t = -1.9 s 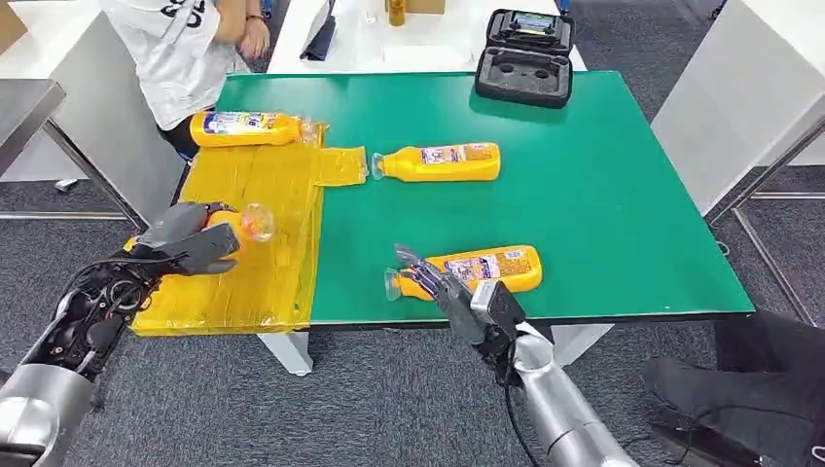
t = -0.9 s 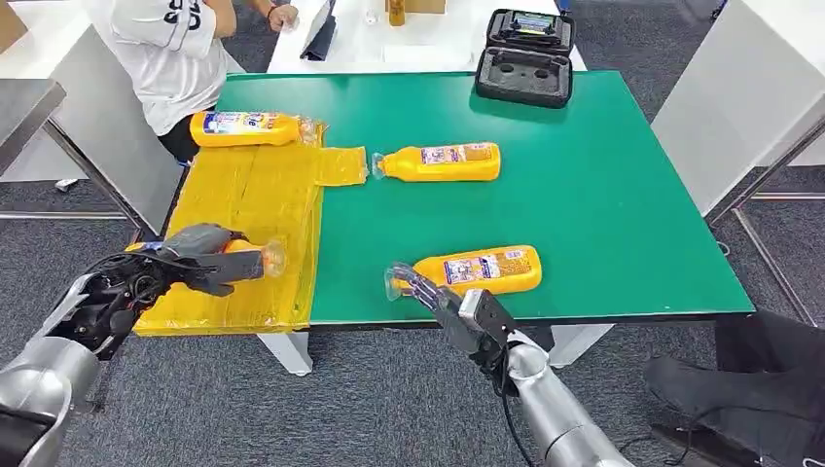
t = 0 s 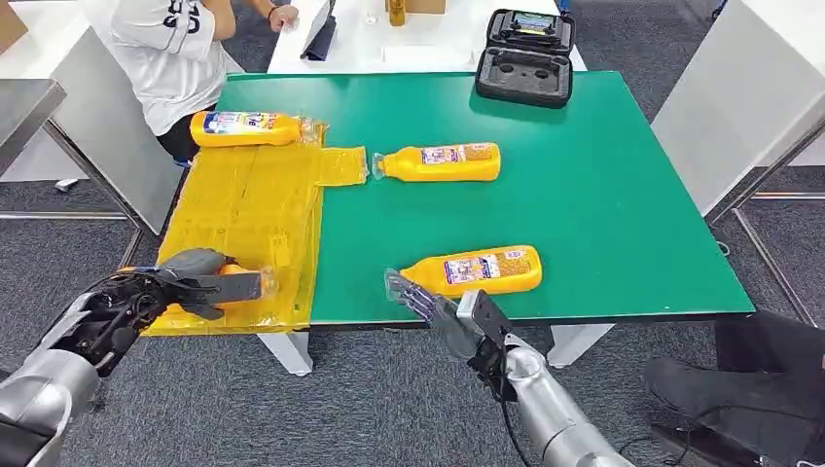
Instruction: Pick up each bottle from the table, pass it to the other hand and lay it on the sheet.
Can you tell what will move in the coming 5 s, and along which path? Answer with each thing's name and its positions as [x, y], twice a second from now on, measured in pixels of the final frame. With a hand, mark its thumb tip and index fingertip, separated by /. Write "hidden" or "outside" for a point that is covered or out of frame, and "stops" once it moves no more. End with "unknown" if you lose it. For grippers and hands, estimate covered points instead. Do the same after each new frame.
orange juice bottle: [193, 286] [191, 289] [191, 289] [191, 289] [191, 289] [191, 289] [191, 289] [191, 289] [191, 289] [200, 264] [235, 169]
left robot hand: [222, 315]/[236, 261] [219, 317]/[242, 266] [218, 317]/[247, 255] [233, 312]/[249, 257] [239, 296]/[246, 252] [251, 273]/[243, 222] [266, 258]/[238, 184] [260, 270]/[217, 193] [257, 277]/[200, 201] stops
right robot hand: [423, 338]/[388, 273] [420, 343]/[388, 283] [420, 343]/[388, 283] [420, 344]/[389, 284] [420, 347]/[390, 287] [420, 348]/[391, 289] [420, 345]/[390, 286] [417, 320]/[391, 260] [415, 268]/[410, 206] [452, 269]/[436, 202] [484, 280]/[467, 218]
human hand on the left: outside outside outside outside outside outside outside outside [165, 162]/[155, 182] [165, 239]/[157, 264] [193, 142]/[192, 162]

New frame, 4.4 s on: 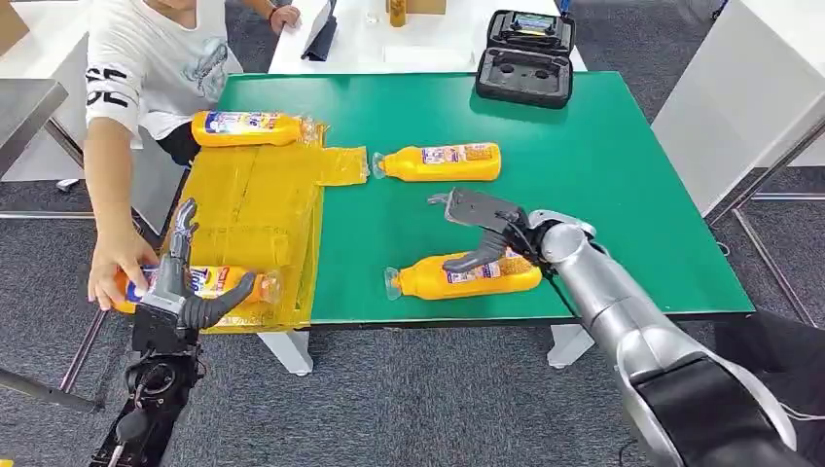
orange juice bottle: [192, 288] [233, 172] [240, 157] stops
orange juice bottle: [467, 272] [467, 272] [467, 273] [465, 289] [466, 291] [466, 292] [467, 292] [470, 286] [476, 276] [472, 272] [438, 249]
left robot hand: [253, 273]/[193, 201] [256, 272]/[197, 200] [267, 268]/[211, 196] [275, 266]/[222, 195] [277, 268]/[227, 197] [280, 270]/[231, 199] [281, 273]/[233, 203] [281, 278]/[233, 209] [282, 283]/[235, 214] [282, 284]/[235, 215] [275, 290]/[226, 222]
right robot hand: [443, 267]/[429, 199] [485, 275]/[465, 213] [481, 302]/[474, 240] [482, 312]/[480, 252] [487, 316]/[484, 255] [493, 320]/[488, 258] [498, 323]/[493, 259] [502, 319]/[498, 257] [510, 306]/[506, 252] [505, 304]/[502, 249] [469, 290]/[477, 233]
human hand on the left: [157, 261]/[146, 288] [196, 151]/[200, 168] [179, 105]/[162, 139] [213, 53]/[219, 63] [212, 78]/[212, 90] [211, 102]/[205, 116] [210, 112]/[202, 126] stops
human hand on the right: [295, 12]/[291, 25] [294, 12]/[290, 26] [258, 1]/[267, 5] outside outside outside outside outside outside outside outside

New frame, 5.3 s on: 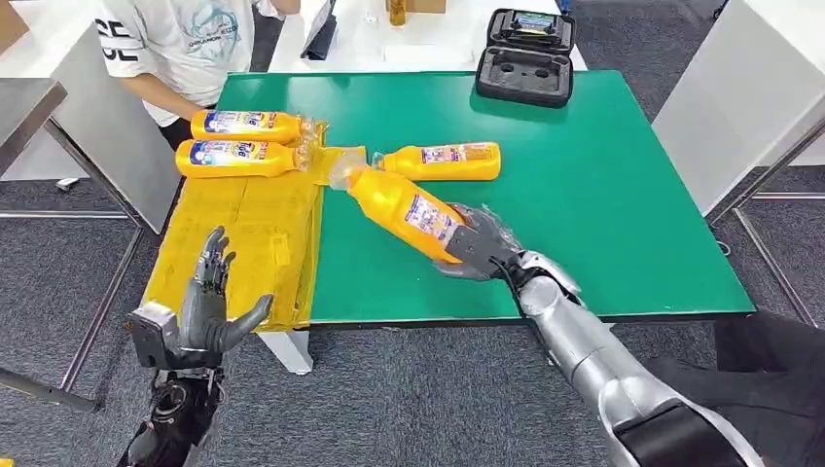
orange juice bottle: [410, 215] [387, 228] [344, 255] [334, 266] [334, 269] [331, 277] [327, 286] [326, 293] [328, 296] [329, 300] [336, 312]
orange juice bottle: [438, 163] [438, 163] [438, 163] [438, 163] [438, 163] [438, 163] [438, 163] [442, 186] [453, 246] [462, 271] [464, 275]
left robot hand: [271, 297]/[220, 228] [255, 330]/[247, 241] [293, 325]/[278, 242] [314, 320]/[290, 247] [328, 326]/[304, 252] [332, 326]/[319, 248] [332, 324]/[334, 242] [335, 321]/[343, 236] [343, 316]/[342, 231] [340, 315]/[341, 248] [346, 319]/[347, 261]
right robot hand: [434, 264]/[450, 205] [411, 283]/[432, 219] [366, 317]/[385, 247] [355, 330]/[374, 261] [356, 335]/[376, 267] [355, 341]/[372, 273] [353, 347]/[367, 279] [352, 352]/[365, 284] [353, 355]/[368, 289] [355, 359]/[369, 293] [357, 366]/[359, 288]
human hand on the left: [210, 112]/[202, 126] [210, 112]/[202, 126] [210, 112]/[202, 126] [210, 112]/[202, 126] [210, 112]/[202, 126] [243, 114]/[244, 117] [285, 117]/[297, 105] [333, 156]/[344, 145] [393, 250]/[383, 264] [407, 279]/[392, 294] [321, 176]/[328, 164]
human hand on the right: outside outside outside [213, 3]/[208, 15] [234, 36]/[232, 53] [249, 47]/[250, 64] [260, 52]/[264, 67] [269, 55]/[274, 70] [274, 59]/[279, 73] [275, 59]/[280, 74] [267, 54]/[274, 68]

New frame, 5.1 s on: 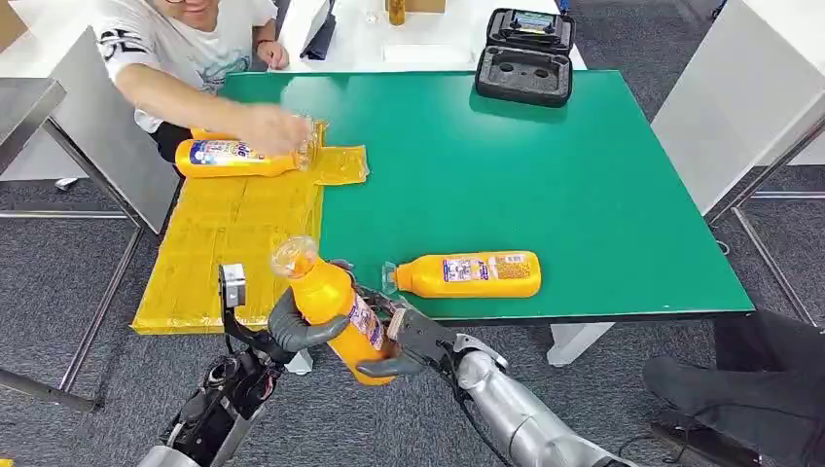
orange juice bottle: [338, 315] [326, 300] [278, 261] [224, 235] [205, 240] [186, 245] [208, 226] [217, 220] [219, 226] [216, 242] [214, 257]
left robot hand: [348, 320]/[348, 263] [338, 304]/[336, 251] [299, 266]/[275, 220] [254, 246]/[214, 204] [235, 259]/[218, 210] [217, 271]/[222, 215] [240, 254]/[243, 200] [249, 249]/[252, 195] [250, 255]/[253, 201] [248, 268]/[253, 215] [245, 282]/[255, 231]
right robot hand: [357, 368]/[357, 286] [372, 337]/[361, 275] [397, 325]/[376, 265] [416, 316]/[395, 250] [410, 317]/[401, 238] [404, 317]/[406, 227] [392, 348]/[396, 274] [376, 376]/[375, 298] [368, 382]/[361, 299] stops
human hand on the left: [299, 150]/[312, 132] [178, 3]/[185, 3] [187, 51]/[185, 60] [172, 132]/[156, 143] [163, 148]/[151, 156] [155, 163]/[146, 169] [188, 140]/[180, 163] [194, 134]/[186, 154] [195, 135]/[185, 155] [192, 140]/[181, 162] [176, 156]/[172, 174]
human hand on the right: [266, 53]/[272, 67] [233, 22]/[231, 35] outside outside outside [224, 66]/[232, 77] [233, 68]/[238, 79] stops

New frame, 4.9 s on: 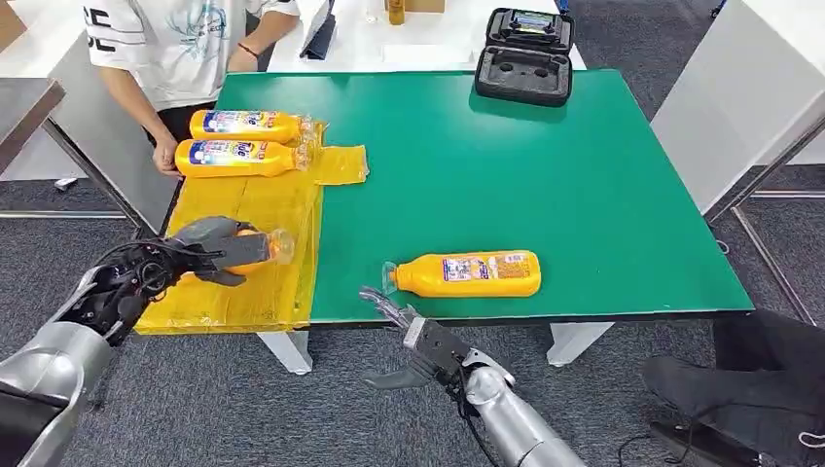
orange juice bottle: [214, 254] [214, 266] [215, 274] [216, 279] [215, 281] [217, 282] [220, 283] [221, 284] [222, 262] [222, 224] [223, 193]
left robot hand: [245, 280]/[254, 228] [246, 291]/[259, 239] [247, 300]/[260, 249] [247, 307]/[261, 256] [247, 311]/[271, 254] [259, 311]/[273, 253] [264, 299]/[266, 252] [265, 287]/[263, 247] [246, 283]/[238, 233] [213, 283]/[199, 212] [184, 285]/[163, 200]
right robot hand: [363, 379]/[360, 292] [363, 384]/[359, 295] [363, 386]/[358, 298] [363, 386]/[358, 299] [361, 382]/[355, 298] [361, 385]/[356, 301] [362, 390]/[355, 306] [364, 393]/[356, 310] [370, 382]/[364, 300] [379, 362]/[376, 280] [390, 326]/[390, 244]
human hand on the left: [181, 155]/[178, 174] [158, 160]/[148, 171] [159, 167]/[148, 174] [177, 163]/[168, 176] [188, 148]/[181, 179] [187, 150]/[182, 181] [150, 164]/[139, 192] [171, 224]/[139, 255] [187, 232]/[155, 262] [186, 198]/[173, 223] [183, 165]/[180, 187]

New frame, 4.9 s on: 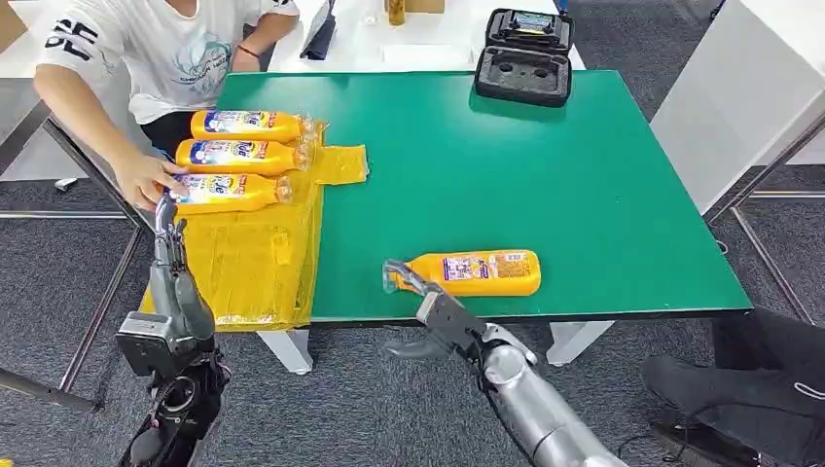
orange juice bottle: [464, 275] [464, 275] [464, 275] [464, 275] [464, 275] [464, 275] [462, 277] [460, 279] [460, 279] [462, 273] [446, 258]
left robot hand: [187, 284]/[168, 196] [174, 286]/[148, 206] [173, 277]/[144, 200] [177, 272]/[148, 196] [185, 271]/[159, 195] [187, 270]/[161, 195] [194, 269]/[171, 198] [200, 268]/[179, 201] [202, 267]/[182, 203] [206, 268]/[186, 203] [208, 279]/[188, 210]
right robot hand: [385, 346]/[385, 264] [414, 262]/[411, 182] [445, 257]/[438, 188] [454, 275]/[449, 209] [484, 285]/[476, 223] [498, 289]/[487, 228] [502, 303]/[493, 243] [504, 313]/[498, 253] [502, 316]/[500, 255] [502, 311]/[503, 253] [486, 299]/[490, 243]
human hand on the left: [186, 170]/[187, 192] [137, 157]/[134, 172] [195, 124]/[184, 147] [195, 135]/[178, 165] stops
human hand on the right: [235, 68]/[240, 80] [232, 68]/[236, 80] [215, 58]/[213, 71] [217, 58]/[214, 71] [217, 61]/[215, 73] stops

